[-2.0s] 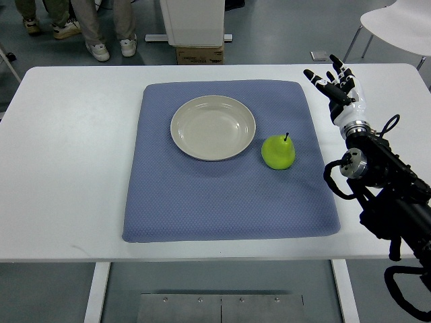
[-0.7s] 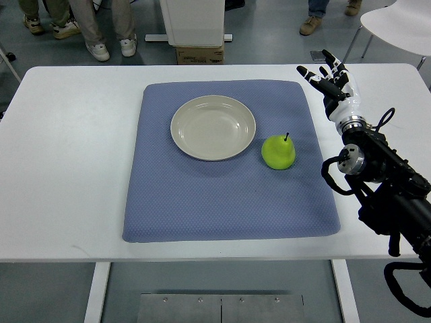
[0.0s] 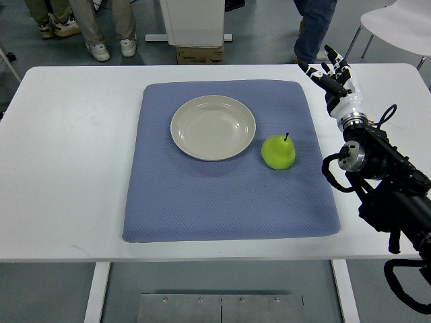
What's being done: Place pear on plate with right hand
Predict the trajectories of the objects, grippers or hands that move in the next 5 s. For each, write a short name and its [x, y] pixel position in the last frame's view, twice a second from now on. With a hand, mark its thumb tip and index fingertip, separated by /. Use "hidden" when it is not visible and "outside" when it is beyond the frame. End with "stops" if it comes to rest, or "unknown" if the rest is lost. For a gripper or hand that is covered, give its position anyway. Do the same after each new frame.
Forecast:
five-fingered robot hand: [299, 63]/[325, 46] [287, 72]/[310, 50] [275, 91]/[291, 58] [268, 110]/[278, 69] [262, 126]/[267, 87] [269, 120]/[274, 78] [276, 127]/[279, 83] [273, 143]/[275, 100] [270, 154]/[272, 112] [267, 156]/[270, 118] [264, 157]/[268, 123]

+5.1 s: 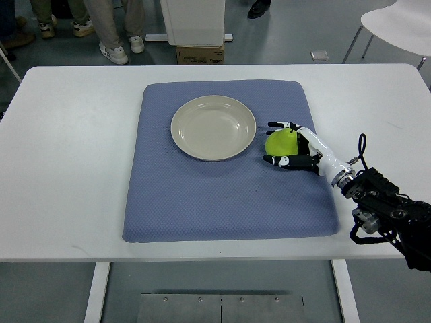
green pear: [282, 145] [277, 98] [264, 96] [249, 105] [234, 113] [232, 126] [233, 136] stops
five-fingered robot hand: [263, 157]/[268, 124] [255, 111]/[265, 75] [243, 109]/[252, 74] [228, 119]/[237, 84] [214, 128]/[222, 94] [211, 141]/[218, 107] [213, 146]/[219, 109] [210, 137]/[215, 96] [219, 133]/[222, 90] [245, 121]/[250, 80] [268, 113]/[278, 76]

